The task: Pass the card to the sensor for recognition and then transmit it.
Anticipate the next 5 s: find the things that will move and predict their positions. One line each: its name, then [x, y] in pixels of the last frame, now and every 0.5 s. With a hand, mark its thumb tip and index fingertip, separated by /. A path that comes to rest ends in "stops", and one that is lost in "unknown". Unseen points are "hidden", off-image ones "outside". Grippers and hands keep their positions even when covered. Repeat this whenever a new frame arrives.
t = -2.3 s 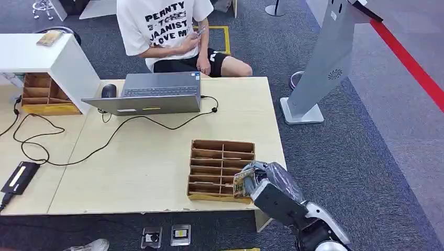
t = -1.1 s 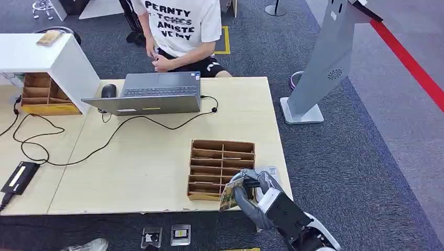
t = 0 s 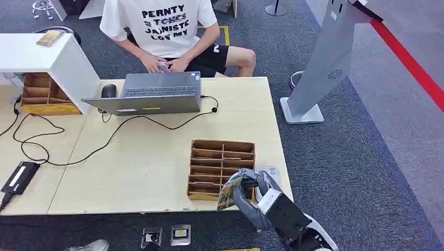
human hand on the left: [164, 60]/[160, 71] [161, 67]/[157, 72] [155, 61]/[151, 69] [151, 43]/[146, 52] [124, 64]/[117, 69] [115, 89]/[108, 94] [116, 92]/[109, 96] stops
human hand on the right: [167, 63]/[169, 71] [164, 65]/[165, 72] [151, 60]/[149, 67] [143, 46]/[141, 52] [148, 49]/[146, 55] [155, 50]/[152, 51] [134, 35]/[129, 28] [101, 29]/[92, 20] [155, 55]/[146, 53] [204, 105]/[197, 113] [212, 115]/[206, 125]

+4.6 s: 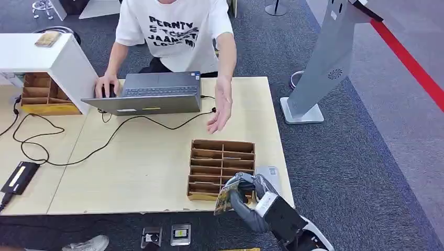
yellow-green printed card: [226, 198] [225, 196] [209, 158] [185, 109] [182, 94] [185, 95] [215, 80] [239, 68] [240, 71] [241, 73] [238, 76]
gray five-fingered robot hand: [232, 192]/[226, 184] [231, 190]/[225, 182] [214, 153]/[207, 146] [188, 107]/[185, 96] [185, 92]/[182, 82] [186, 107]/[194, 71] [185, 122]/[202, 80] [189, 137]/[213, 91] [214, 151]/[236, 110] [238, 164]/[259, 128] [245, 173]/[261, 140]
human hand on the right: [214, 115]/[207, 125] [212, 114]/[206, 125] [203, 97]/[203, 116] [187, 97]/[194, 114] [192, 91]/[194, 105] [191, 92]/[189, 98] [217, 76]/[219, 80] [238, 65]/[243, 67] [238, 69]/[242, 71] [237, 72]/[241, 75] [235, 74]/[238, 78]

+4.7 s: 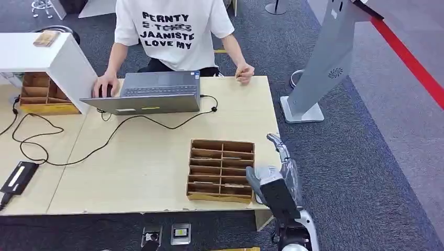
yellow-green printed card: [241, 74] [237, 77] [233, 81] [231, 83] [234, 84] [235, 84] [238, 82] [241, 81] [239, 82] stops
gray five-fingered robot hand: [248, 169]/[268, 136] [242, 175]/[257, 142] [235, 181]/[245, 149] [229, 187]/[234, 155] [223, 192]/[227, 160] [225, 194]/[226, 166] [226, 196]/[225, 174] [226, 198]/[224, 182] [227, 198]/[225, 178] [239, 193]/[239, 173] [246, 194]/[246, 177]
human hand on the right: [237, 73]/[241, 76] [234, 74]/[236, 79] [230, 75]/[231, 82] [228, 77]/[229, 84] [234, 79]/[234, 85] [233, 80]/[234, 86] [235, 79]/[237, 85] [237, 78]/[239, 84] [239, 77]/[241, 83] [236, 77]/[237, 83] [236, 74]/[238, 81]

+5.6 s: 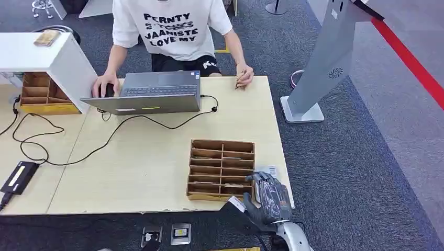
gray five-fingered robot hand: [246, 194]/[246, 179] [236, 194]/[236, 179] [229, 195]/[228, 179] [227, 196]/[225, 179] [228, 196]/[227, 177] [228, 197]/[226, 180] [226, 197]/[224, 181] [224, 196]/[222, 180] [221, 195]/[218, 178] [219, 195]/[217, 180] [221, 194]/[220, 185]
human hand on the right: [239, 77]/[239, 83] [238, 76]/[240, 82] [239, 76]/[241, 82] [239, 73]/[242, 80] [239, 76]/[241, 82] [238, 76]/[239, 83] [236, 76]/[237, 82] [238, 75]/[240, 81] [244, 74]/[247, 79] [240, 75]/[244, 79] [238, 75]/[239, 81]

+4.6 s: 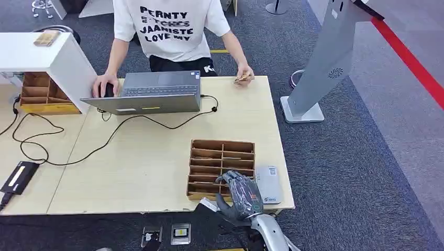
yellow-green printed card: [235, 186] hidden hidden hidden hidden hidden [238, 195] stops
black smartphone: hidden hidden hidden hidden hidden hidden hidden [146, 58] [147, 59] [138, 56] [145, 69]
gray five-fingered robot hand: [219, 196]/[216, 181] [222, 193]/[221, 187] [224, 191]/[222, 185] [225, 189]/[222, 184] [228, 183]/[223, 177] [228, 178]/[223, 172] [235, 174]/[230, 168] [232, 179]/[234, 153] [231, 192]/[231, 161] [235, 198]/[234, 180] [236, 201]/[234, 191]
human hand on the left: [115, 93]/[103, 96] [115, 92]/[102, 96] [115, 93]/[102, 96] [115, 93]/[103, 96] [115, 91]/[103, 95] [132, 68]/[128, 71] [149, 61]/[147, 68] [147, 50]/[146, 57] [149, 50]/[144, 55] [141, 47]/[133, 54] [143, 64]/[137, 70]

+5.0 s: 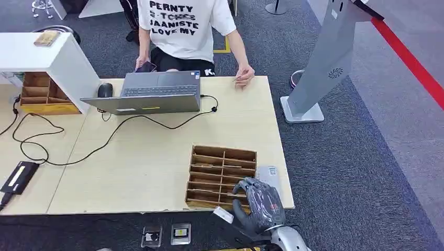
yellow-green printed card: [238, 195] [238, 195] [238, 195] [238, 195] [238, 195] [238, 195] [238, 195] [238, 195] [238, 195] [240, 195] [244, 184]
gray five-fingered robot hand: [236, 201]/[234, 191] [236, 203]/[234, 191] [236, 205]/[234, 191] [237, 202]/[234, 188] [238, 202]/[235, 189] [236, 203]/[234, 190] [234, 204]/[232, 191] [235, 202]/[232, 192] [236, 199]/[234, 192] [238, 197]/[236, 192] [242, 186]/[241, 180]
human hand on the left: [143, 64]/[137, 70] [148, 67]/[143, 72] [153, 70]/[148, 74] [159, 70]/[151, 74] [151, 70]/[146, 74] stops

